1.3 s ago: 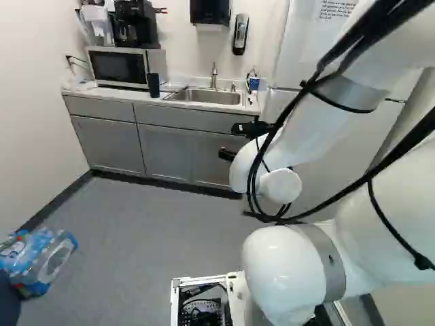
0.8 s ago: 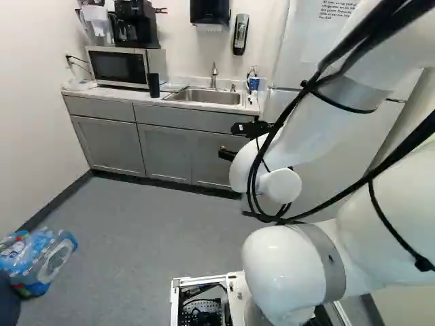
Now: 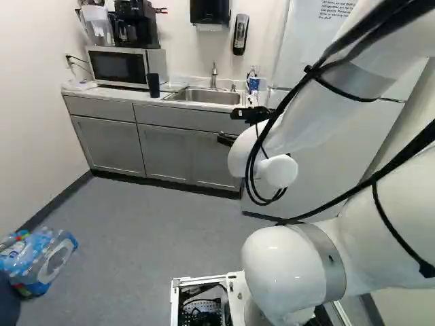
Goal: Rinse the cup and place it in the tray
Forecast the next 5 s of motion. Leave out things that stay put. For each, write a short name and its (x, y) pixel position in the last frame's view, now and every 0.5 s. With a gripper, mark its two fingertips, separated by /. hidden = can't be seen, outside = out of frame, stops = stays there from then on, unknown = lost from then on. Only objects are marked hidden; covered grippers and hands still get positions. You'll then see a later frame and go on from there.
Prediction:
black robot gripper: (223, 135)/(256, 140) (222, 127)/(255, 132) (222, 119)/(255, 123) (222, 111)/(255, 115) (221, 105)/(254, 108) (221, 98)/(254, 102) (221, 92)/(254, 95) (220, 86)/(254, 89) (220, 80)/(254, 83) (220, 75)/(254, 78) (220, 70)/(254, 72)

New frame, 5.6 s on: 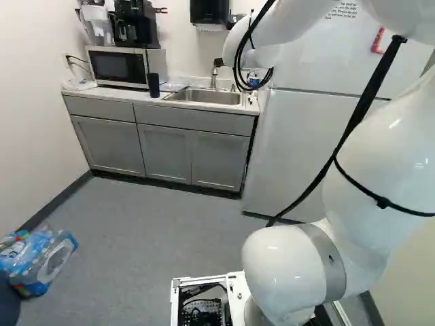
dark blue cup: (154, 86) (154, 86) (156, 86) (154, 87) (151, 90) (151, 92) (153, 95) (162, 98) (162, 101) (161, 105) (160, 107)
metal faucet handle: (214, 67) (215, 67) (217, 67) (217, 68) (217, 69) (220, 70) (225, 71) (237, 72) (241, 73) (245, 74) (248, 75)

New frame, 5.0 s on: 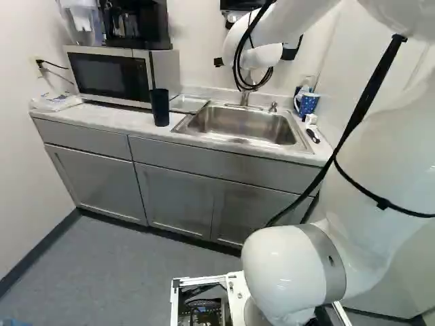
black robot gripper: (220, 65)/(254, 67) (220, 65)/(254, 67) (220, 65)/(254, 67) (221, 65)/(254, 67) (223, 68)/(255, 70) (225, 71)/(256, 73) (226, 71)/(256, 73) (226, 70)/(256, 71) stops

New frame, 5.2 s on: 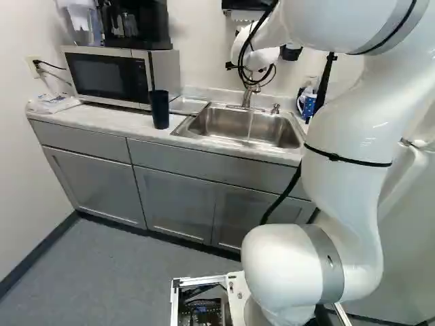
black robot gripper: (230, 69)/(261, 71) (236, 70)/(268, 72) (242, 73)/(276, 75) (243, 81)/(278, 84) (244, 95)/(278, 97) (244, 107)/(278, 109) (243, 113)/(277, 115) (238, 113)/(272, 114) (227, 112)/(261, 112) (216, 112)/(249, 111) (204, 113)/(236, 111)

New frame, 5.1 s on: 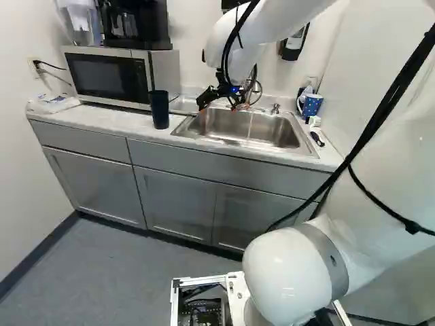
black robot gripper: (202, 113)/(234, 111) (190, 113)/(222, 109) (178, 113)/(210, 108) (167, 116)/(198, 110) (159, 117)/(190, 111) (155, 115)/(185, 110) (150, 113)/(180, 108) (146, 110)/(176, 106) (145, 108)/(175, 104) stops

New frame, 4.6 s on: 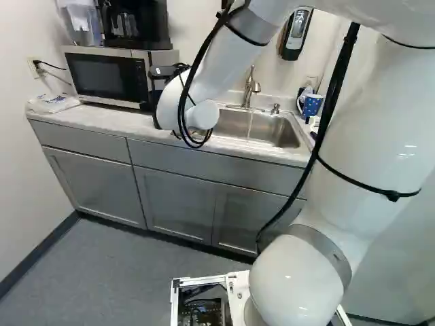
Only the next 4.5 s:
dark blue cup: (160, 109) (160, 109) (160, 109) (160, 109) (163, 105) (167, 101) (178, 97) (190, 94) (201, 96) (213, 100)
black robot gripper: (144, 107)/(174, 103) (147, 107)/(172, 104) (149, 108)/(171, 105) (152, 107)/(170, 105) (155, 104)/(173, 101) (158, 100)/(176, 98) (170, 96)/(188, 94) (182, 92)/(200, 91) (193, 94)/(211, 94) (204, 98)/(222, 98)

